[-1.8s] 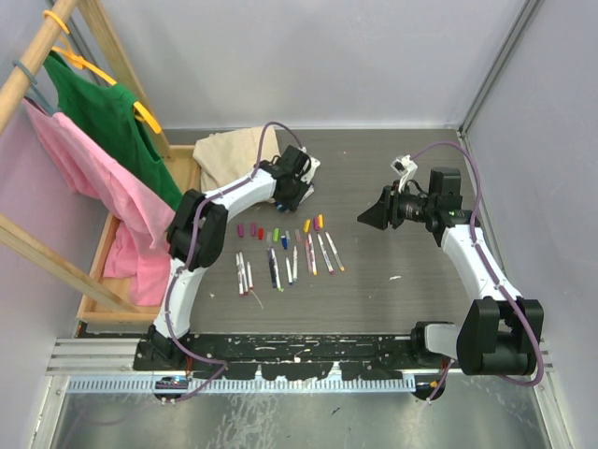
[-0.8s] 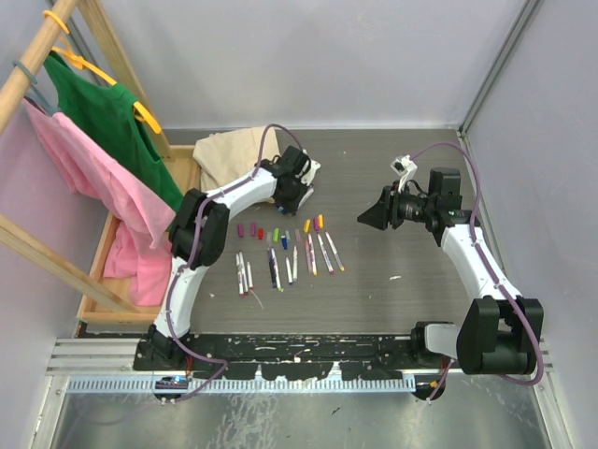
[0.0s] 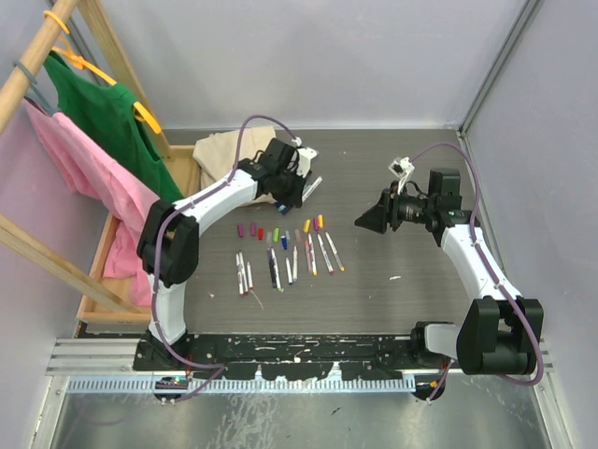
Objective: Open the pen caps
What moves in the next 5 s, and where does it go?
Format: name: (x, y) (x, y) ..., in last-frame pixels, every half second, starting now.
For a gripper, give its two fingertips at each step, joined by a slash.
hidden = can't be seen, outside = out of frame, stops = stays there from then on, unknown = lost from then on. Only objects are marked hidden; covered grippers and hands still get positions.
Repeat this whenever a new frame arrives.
white pen with grey end: (309, 191) (320, 217) (327, 243) hidden hidden (342, 262) (343, 258) (340, 261) (339, 261) (337, 259) (336, 255)
clear pen cap: hidden hidden hidden hidden hidden (324, 259) (329, 253) (325, 253) (325, 251) (325, 249) (324, 245)
robot's left gripper: (299, 204)/(300, 204) (308, 234)/(308, 234) (321, 257)/(322, 258) (323, 262)/(324, 263) (315, 254)/(323, 261) (300, 235)/(314, 250) (297, 232)/(308, 244) (300, 231)/(309, 245) (307, 235)/(317, 245) (315, 233)/(322, 239) (324, 236)/(325, 237)
robot's right gripper: (356, 221)/(363, 215) (348, 257)/(346, 230) (338, 258)/(327, 240) (336, 252)/(333, 249) (337, 249)/(335, 245) (340, 261)/(339, 257) (341, 261)/(341, 256) (336, 265)/(336, 260) (333, 265)/(333, 261) (330, 263)/(331, 259) (329, 257)/(329, 254)

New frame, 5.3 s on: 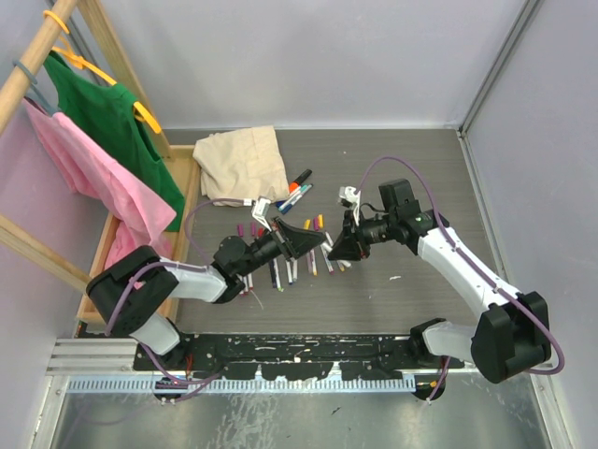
white pen with grey end: (335, 254) (340, 250) (349, 243) (348, 242) stops
robot's left gripper: (322, 233)/(323, 233) (279, 182)/(280, 182) (275, 202)/(276, 202) (270, 218)/(271, 218) (279, 226)/(280, 226) (285, 235)/(287, 235) (302, 239)/(303, 239) (320, 237)/(321, 237) (335, 224)/(337, 224) (334, 220)/(336, 220) (330, 216)/(333, 216)
robot's right gripper: (329, 256)/(329, 253) (333, 255)/(334, 252) (345, 245)/(349, 244) (345, 245)/(349, 244) (339, 242)/(347, 241) (341, 239)/(351, 236) (346, 220)/(356, 216) (358, 224)/(366, 217) (361, 224)/(369, 217) stops

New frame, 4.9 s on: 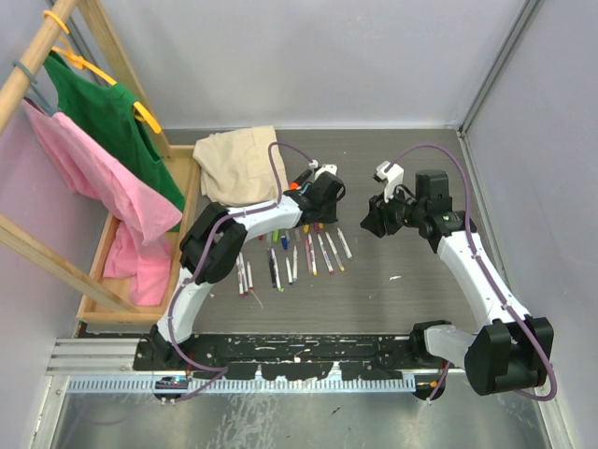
robot's left gripper: (330, 216)/(333, 216) (327, 217)/(334, 217) (325, 216)/(333, 216) (298, 200)/(318, 204) (288, 200)/(300, 206) (287, 205)/(295, 210) (287, 207)/(293, 211) (287, 210)/(292, 213) (290, 211)/(291, 212) (294, 202)/(295, 203) (306, 221)/(307, 221)
robot's right gripper: (362, 223)/(371, 216) (362, 223)/(371, 216) (362, 223)/(371, 216) (362, 223)/(371, 215) (362, 223)/(371, 215) (362, 223)/(371, 215) (361, 223)/(370, 215) (361, 223)/(370, 215) (361, 224)/(370, 216) (360, 224)/(368, 216) (355, 250)/(357, 220)

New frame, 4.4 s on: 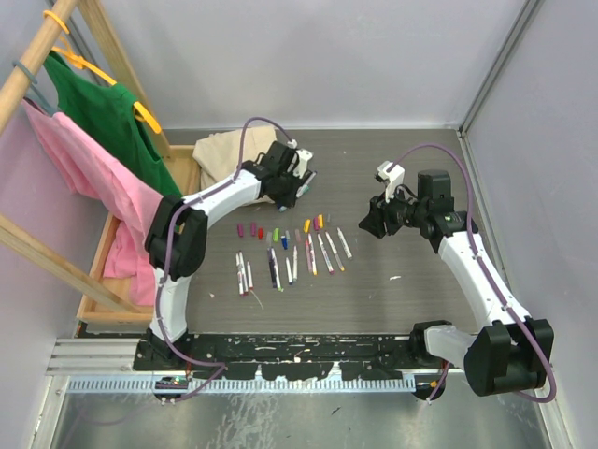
white pen with blue end: (305, 186) hidden hidden hidden hidden (340, 259) (344, 250) (346, 253) (348, 253) (347, 251) (344, 242)
blue pen cap: hidden hidden hidden hidden hidden (320, 262) (326, 244) (326, 240) (327, 239) (328, 237) hidden
robot's left gripper: (292, 204)/(293, 204) (304, 219)/(305, 219) (319, 252)/(320, 253) (323, 259)/(324, 260) (308, 262)/(318, 272) (300, 245)/(313, 262) (295, 235)/(305, 248) (310, 231)/(320, 241) (330, 225)/(333, 227) (335, 229)/(335, 229) (305, 188)/(306, 188)
robot's right gripper: (360, 224)/(369, 216) (354, 245)/(359, 218) (344, 254)/(333, 232) (342, 251)/(335, 242) (340, 251)/(338, 248) (340, 259)/(339, 256) (341, 257)/(341, 253) (337, 258)/(337, 255) (336, 258)/(336, 255) (335, 254)/(336, 251) (337, 252)/(337, 249)

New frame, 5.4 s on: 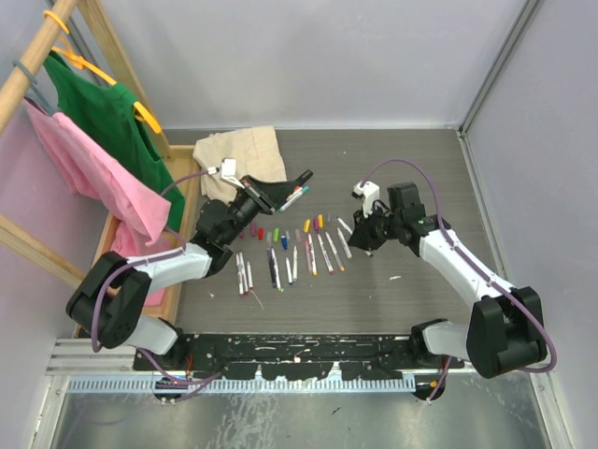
robot's left gripper: (293, 183)/(294, 182) (284, 204)/(286, 204) (277, 205)/(279, 205) (292, 217)/(294, 217) (322, 212)/(325, 212) (340, 213)/(342, 213) (343, 206)/(346, 206) (339, 210)/(343, 209) (338, 209)/(344, 208) (330, 204)/(344, 203) (292, 195)/(310, 201)
robot's right gripper: (350, 242)/(352, 240) (359, 239)/(361, 238) (359, 242)/(363, 241) (356, 239)/(363, 238) (359, 237)/(369, 235) (377, 218)/(389, 211) (382, 218)/(394, 211) stops

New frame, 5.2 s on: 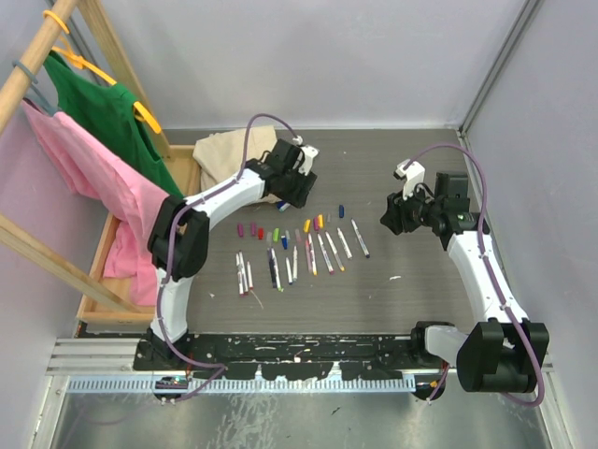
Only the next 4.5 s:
white pen with teal cap: (294, 198) (294, 198) (295, 198) (297, 200) (297, 202) (297, 203) (299, 196) (306, 199) (317, 219) (324, 224)
robot's left gripper: (290, 195)/(304, 203) (291, 200)/(300, 206) (290, 199)/(298, 204) (290, 202)/(298, 207) (289, 206)/(295, 209) (290, 208)/(292, 209) (291, 209)/(293, 209) (299, 209)/(300, 210) (321, 237)/(322, 238) (325, 236)/(326, 237)
robot's right gripper: (382, 220)/(393, 212) (381, 220)/(393, 212) (381, 220)/(392, 213) (381, 220)/(392, 213) (381, 220)/(392, 213) (379, 221)/(390, 213) (371, 224)/(380, 216) (360, 213)/(366, 204) (351, 223)/(354, 209) (341, 233)/(341, 217)

